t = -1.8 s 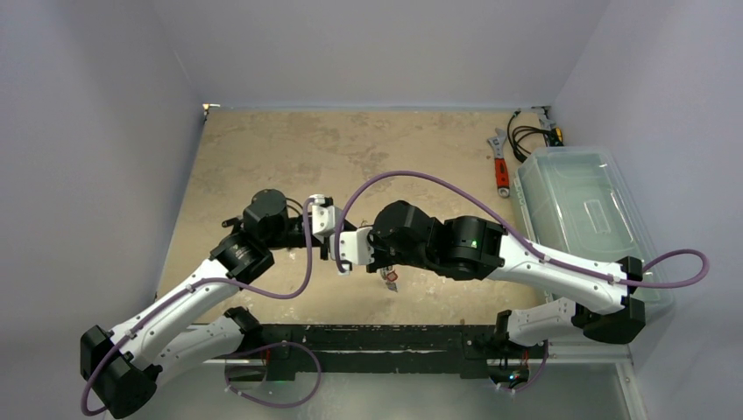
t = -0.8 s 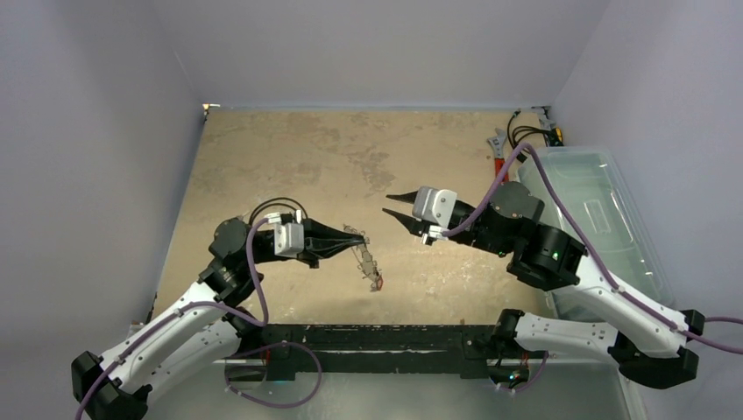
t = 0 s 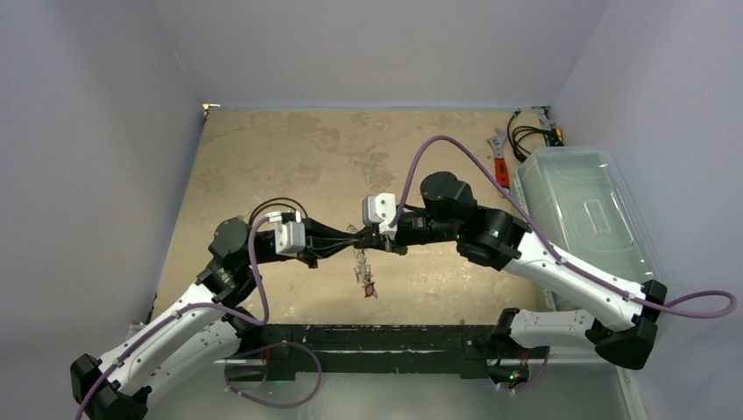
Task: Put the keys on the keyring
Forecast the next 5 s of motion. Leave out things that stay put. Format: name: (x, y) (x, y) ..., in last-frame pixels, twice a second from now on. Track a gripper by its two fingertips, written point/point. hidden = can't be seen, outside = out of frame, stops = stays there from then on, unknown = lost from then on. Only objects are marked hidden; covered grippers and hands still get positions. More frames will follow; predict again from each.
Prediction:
large metal keyring with tagged keys: (361, 259) (366, 261) (356, 284) (354, 289) stops
robot's left gripper: (362, 236)/(362, 238) (361, 230)/(363, 242) (354, 204)/(362, 229) (294, 175)/(320, 192) (253, 169)/(284, 179) stops
robot's right gripper: (353, 241)/(353, 239) (356, 240)/(356, 239) (363, 230)/(364, 224) (351, 260)/(357, 240) (325, 299)/(324, 283) (312, 305)/(311, 297) (321, 309)/(321, 303) (319, 309)/(319, 302) (315, 299)/(315, 292) (325, 317)/(324, 312) (323, 315)/(322, 310)

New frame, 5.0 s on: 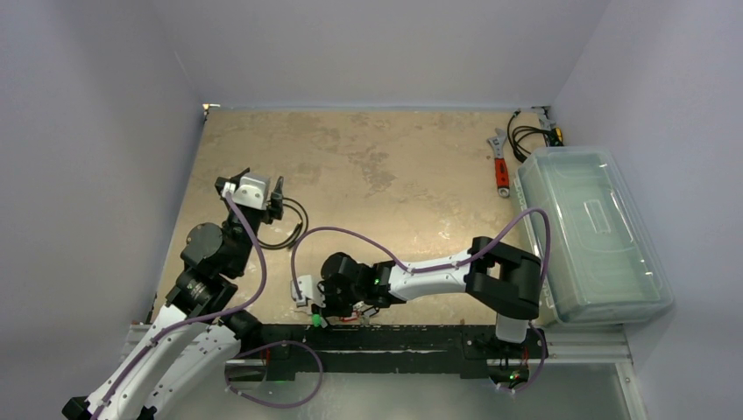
large metal keyring with tagged keys: (355, 294) (355, 294) (355, 294) (355, 294) (355, 294) (355, 294) (355, 294) (355, 294) (361, 279) (360, 263) (354, 249)
key with green tag: (316, 318) (316, 316) (315, 318) (315, 320) (315, 320) (315, 320) (316, 319) (317, 318) (325, 297) (329, 277) (334, 261)
robot's left gripper: (251, 167)/(280, 176) (251, 167)/(280, 176) (251, 167)/(281, 176) (251, 167)/(281, 176) (252, 167)/(281, 176) (253, 167)/(282, 177) (253, 167)/(282, 176) (253, 167)/(282, 176) (253, 167)/(282, 176) (256, 167)/(285, 177) (273, 168)/(301, 184)
robot's right gripper: (323, 315)/(322, 310) (318, 311)/(318, 307) (318, 306)/(318, 302) (321, 308)/(321, 302) (321, 308)/(320, 300) (322, 314)/(322, 304) (323, 314)/(323, 308) (322, 310)/(322, 310) (329, 281)/(329, 281) (335, 260)/(335, 260) (343, 236)/(343, 236)

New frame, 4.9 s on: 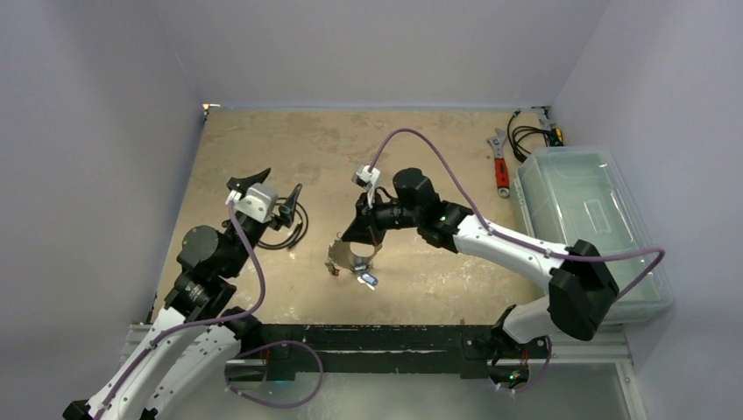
large metal keyring with tagged keys: (354, 249) (356, 248) (369, 259) (382, 268) (380, 264) (372, 273) (364, 270) (360, 257) (367, 252) (365, 255) (360, 255)
key with green tag: (332, 262) (344, 256) (365, 256) (373, 270) (371, 267) (367, 273) (362, 271) (357, 255) (355, 249) stops
robot's left gripper: (272, 168)/(300, 183) (305, 181)/(326, 207) (340, 216)/(346, 249) (354, 237)/(353, 265) (361, 239)/(359, 263) (357, 239)/(355, 264) (357, 238)/(355, 266) (359, 242)/(357, 269) (361, 235)/(358, 268) (361, 245)/(361, 249) (360, 247)/(360, 252)
robot's right gripper: (342, 237)/(342, 237) (355, 229)/(355, 229) (374, 245)/(374, 245) (378, 256)/(378, 256) (376, 249)/(376, 249) (374, 259)/(374, 259) (367, 259)/(367, 259) (365, 242)/(365, 242) (360, 235)/(360, 235) stops

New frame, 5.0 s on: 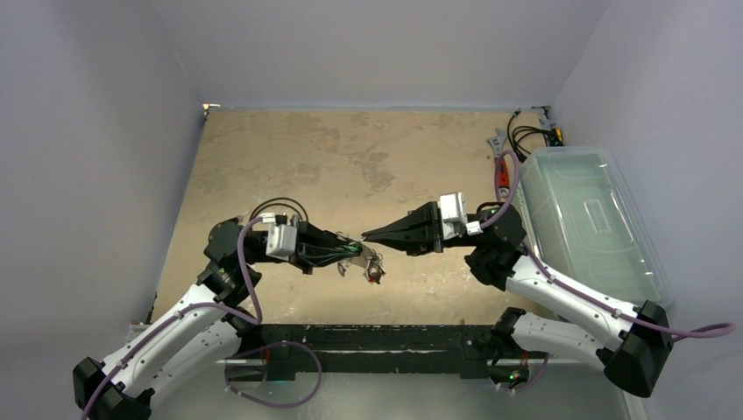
large metal keyring with tagged keys: (360, 255) (359, 256) (357, 253) (355, 249) (361, 238) (366, 233) (344, 236) (337, 249) (359, 253) stops
key with green tag: (353, 247) (354, 246) (355, 239) (356, 231) (355, 227) (352, 223) (344, 223) (339, 246) stops
robot's left gripper: (360, 248)/(359, 252) (359, 249)/(359, 252) (359, 240)/(359, 249) (358, 237)/(358, 242) (346, 223)/(350, 242) (325, 207)/(339, 244) (335, 219)/(342, 243) (331, 234)/(335, 253) (342, 236)/(345, 256) (347, 243)/(348, 256) (346, 250)/(346, 253)
robot's right gripper: (364, 233)/(364, 233) (364, 231)/(364, 231) (366, 220)/(366, 220) (365, 217)/(365, 217) (362, 213)/(362, 213) (358, 214)/(358, 214) (354, 215)/(354, 215) (350, 233)/(350, 233) stops

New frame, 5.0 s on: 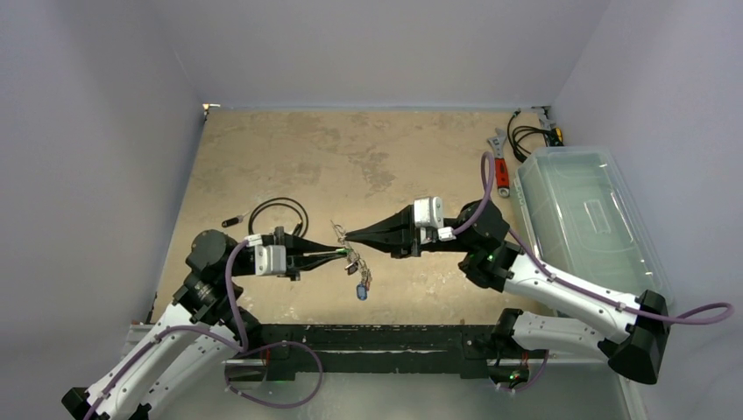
large metal keyring with tagged keys: (353, 253) (358, 255) (355, 257) (354, 251) (354, 251) (349, 254) (345, 253) (351, 253) (346, 251) (359, 234) (348, 214)
key with green tag: (341, 251) (339, 251) (337, 248) (341, 238) (345, 230) (337, 236) (333, 239) (331, 240) (339, 230) (344, 205) (345, 180)
robot's left gripper: (347, 250)/(347, 252) (343, 251)/(343, 254) (338, 244)/(338, 247) (344, 235)/(344, 238) (347, 226)/(347, 228) (340, 231)/(341, 233) (334, 240)/(334, 242) (331, 240)/(332, 242) (338, 231)/(338, 233) (344, 206)/(345, 208) (342, 179)/(344, 181)
robot's right gripper: (346, 234)/(346, 234) (355, 238)/(355, 238) (355, 242)/(355, 242) (353, 242)/(353, 242) (346, 247)/(346, 247) (347, 242)/(347, 242) (349, 234)/(349, 234) (351, 233)/(351, 233) (351, 228)/(351, 226) (359, 223)/(365, 205) (357, 216)/(366, 197)

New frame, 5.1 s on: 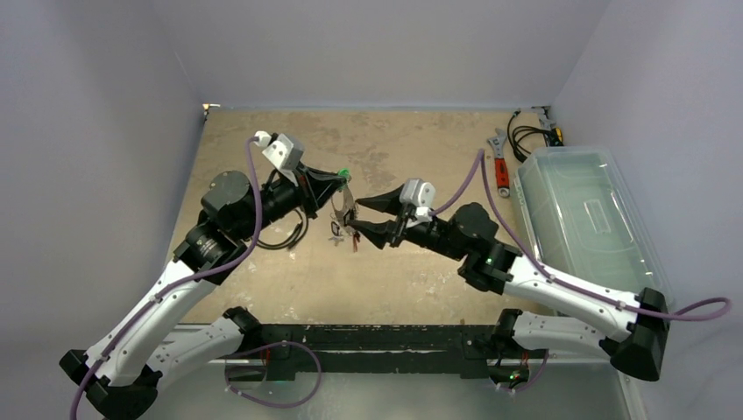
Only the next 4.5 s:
large metal keyring with tagged keys: (345, 210) (345, 208) (352, 219) (339, 217) (345, 219) (353, 217) (351, 211) (362, 203) (371, 208) (372, 219)
robot's right gripper: (347, 220)/(355, 201) (341, 210)/(350, 195) (348, 199)/(356, 187) (350, 191)/(357, 181) (346, 193)/(355, 181) (344, 197)/(352, 184) (346, 193)/(350, 187) (346, 188)/(347, 187) (354, 193)/(354, 193) (356, 206)/(356, 206)

